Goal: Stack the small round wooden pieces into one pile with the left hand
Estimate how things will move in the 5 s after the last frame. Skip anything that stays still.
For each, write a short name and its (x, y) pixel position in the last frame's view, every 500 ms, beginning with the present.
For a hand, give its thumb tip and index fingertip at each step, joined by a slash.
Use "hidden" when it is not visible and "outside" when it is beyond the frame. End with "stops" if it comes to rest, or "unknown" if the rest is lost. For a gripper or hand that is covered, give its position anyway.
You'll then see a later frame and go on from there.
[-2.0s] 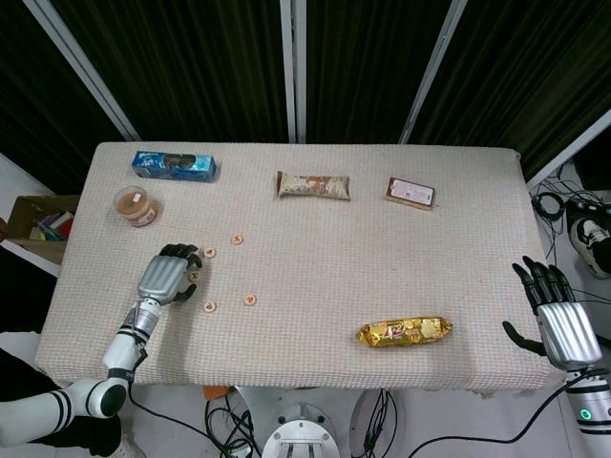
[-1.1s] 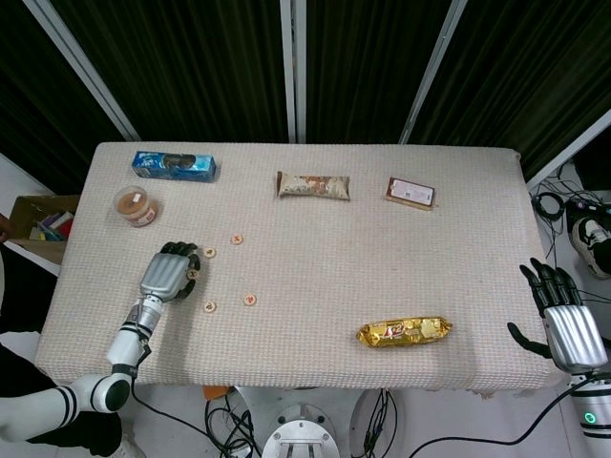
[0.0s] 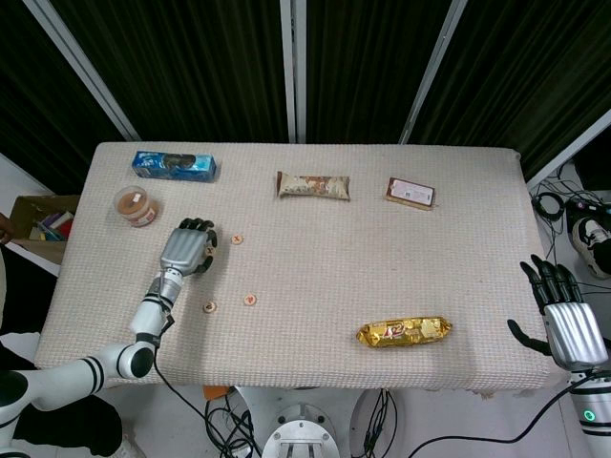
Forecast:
round wooden piece with red character: (237, 239) (237, 239) (237, 239) (237, 239) (237, 239) (237, 239) (235, 240) (226, 241) (213, 252) stops
left robot hand: (211, 257)/(214, 246) (211, 257)/(214, 246) (209, 258)/(212, 246) (213, 258)/(217, 243) (226, 252)/(229, 236) (235, 246)/(237, 234) (234, 246)/(235, 235) (225, 248)/(227, 236) (211, 258)/(213, 246) stops

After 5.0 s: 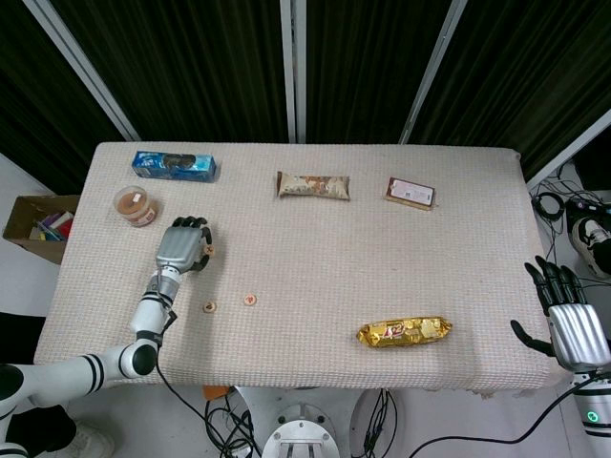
left robot hand: (207, 255)/(209, 243) (209, 256)/(210, 244) (218, 257)/(220, 243) (222, 260)/(225, 248) (218, 262)/(221, 248) (214, 262)/(216, 248) (218, 265)/(221, 251) (216, 267)/(218, 254) (211, 268)/(214, 256) (211, 279)/(214, 265) (203, 314)/(207, 299)

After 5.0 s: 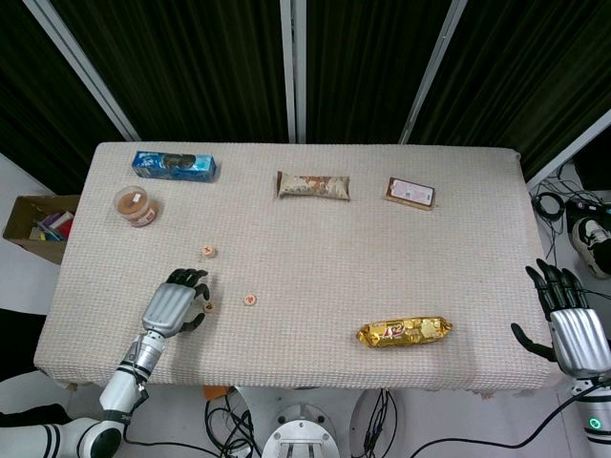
round wooden piece with black character: (209, 306) (209, 306) (209, 307) (203, 282) (207, 254) stops
left robot hand: (203, 314)/(207, 299) (207, 312)/(211, 299) (208, 313)/(212, 302) (203, 288)/(205, 276) (208, 259)/(210, 248) (210, 254)/(211, 243) (206, 254)/(207, 243) (206, 254)/(208, 243) (205, 254)/(207, 242) (208, 255)/(210, 243) (217, 265)/(222, 251)

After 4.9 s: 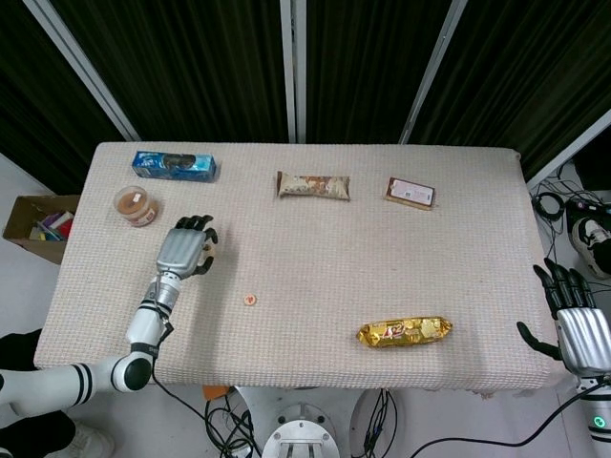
round wooden piece with red character: (249, 300) (249, 300) (249, 300) (249, 298) (232, 270) (211, 248) (203, 247) stops
left robot hand: (211, 257)/(216, 242) (240, 299)/(248, 284) (247, 306)/(253, 293) (247, 304)/(252, 292) (231, 276)/(235, 264) (210, 255)/(212, 242) (202, 253)/(204, 241) (202, 253)/(204, 241) (203, 253)/(205, 241) (203, 253)/(206, 241) (200, 251)/(202, 231)

